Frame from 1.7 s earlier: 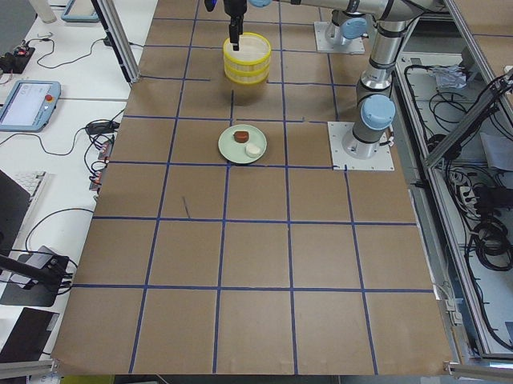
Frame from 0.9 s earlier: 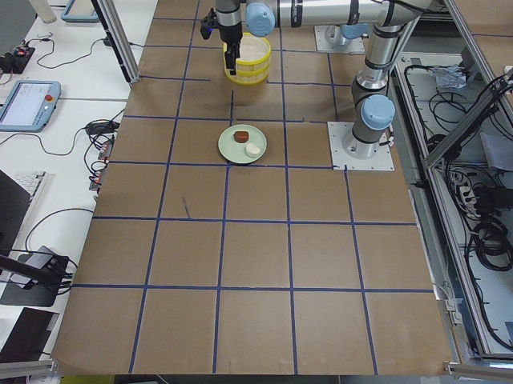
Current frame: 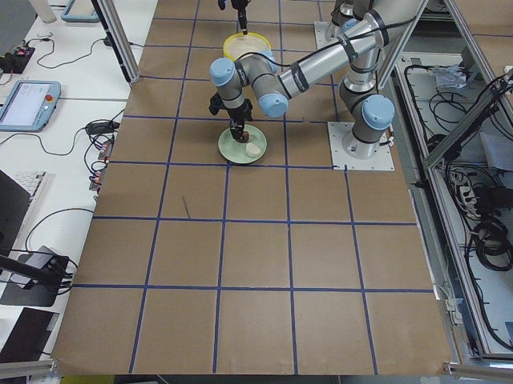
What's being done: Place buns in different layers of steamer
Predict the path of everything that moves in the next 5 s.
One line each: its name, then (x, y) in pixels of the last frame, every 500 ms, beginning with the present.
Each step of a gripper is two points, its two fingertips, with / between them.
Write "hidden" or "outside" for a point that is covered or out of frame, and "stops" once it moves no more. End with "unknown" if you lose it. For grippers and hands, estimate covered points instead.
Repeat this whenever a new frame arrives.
white bun: (253, 150) (253, 150) (253, 150) (250, 144) (245, 136) (241, 113) (241, 67) (244, 63) (248, 63) (251, 62) hidden
yellow steamer layer: (247, 52) (247, 51) (247, 45) (248, 32) (250, 17) (252, 6) (253, 2) (253, 2) (253, 2) (253, 2) (251, 13)
robot's left gripper: (243, 139)/(250, 121) (246, 150)/(253, 132) (250, 154)/(256, 138) (252, 154)/(257, 143) (252, 148)/(253, 147) (238, 113)/(239, 111) (244, 68)/(244, 67) (251, 56)/(251, 55) (250, 56)/(252, 46) (249, 57)/(251, 44) (236, 81)/(238, 68)
robot's right gripper: (246, 35)/(246, 25) (250, 41)/(250, 32) (249, 34)/(249, 33) (246, 16)/(246, 15) outside outside outside outside outside outside outside

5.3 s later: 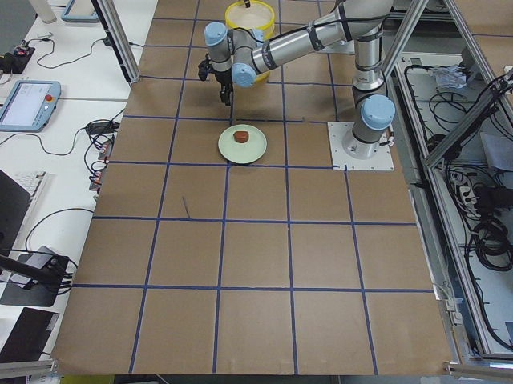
brown bun: (241, 136) (242, 136) (241, 132) (238, 114) (235, 95) (236, 76) (243, 56) (245, 46) (246, 40) (253, 46) (257, 50)
yellow steamer layer: (249, 20) (247, 34) (246, 45) (247, 46) stops
robot's left gripper: (229, 105)/(232, 92) (234, 135)/(238, 122) (242, 142)/(245, 130) (242, 137)/(242, 135) (232, 118)/(232, 116) (239, 74)/(240, 72) (244, 59)/(245, 57) (249, 45)/(250, 43) (247, 42)/(247, 40) (248, 48)/(248, 42) (245, 46)/(245, 31)
robot's right gripper: (250, 8)/(249, 7) (248, 25)/(248, 24) (249, 32)/(249, 31) (250, 33)/(250, 32) (250, 34)/(250, 33) (252, 36)/(252, 35) (250, 37)/(251, 32) (247, 20)/(249, 9) (247, 3)/outside outside outside

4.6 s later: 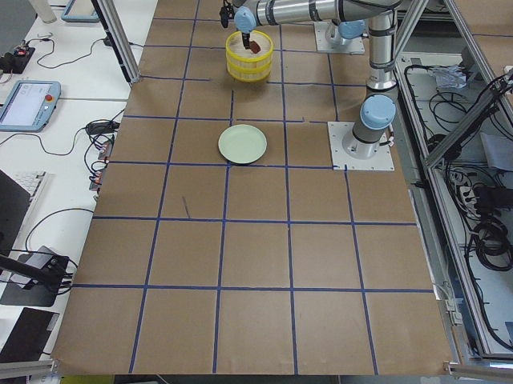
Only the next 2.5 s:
robot's left gripper: (248, 49)/(248, 39) (243, 44)/(243, 29) (236, 45)/(237, 30) (237, 65)/(239, 49) (236, 69)/(239, 54) (236, 69)/(239, 54)

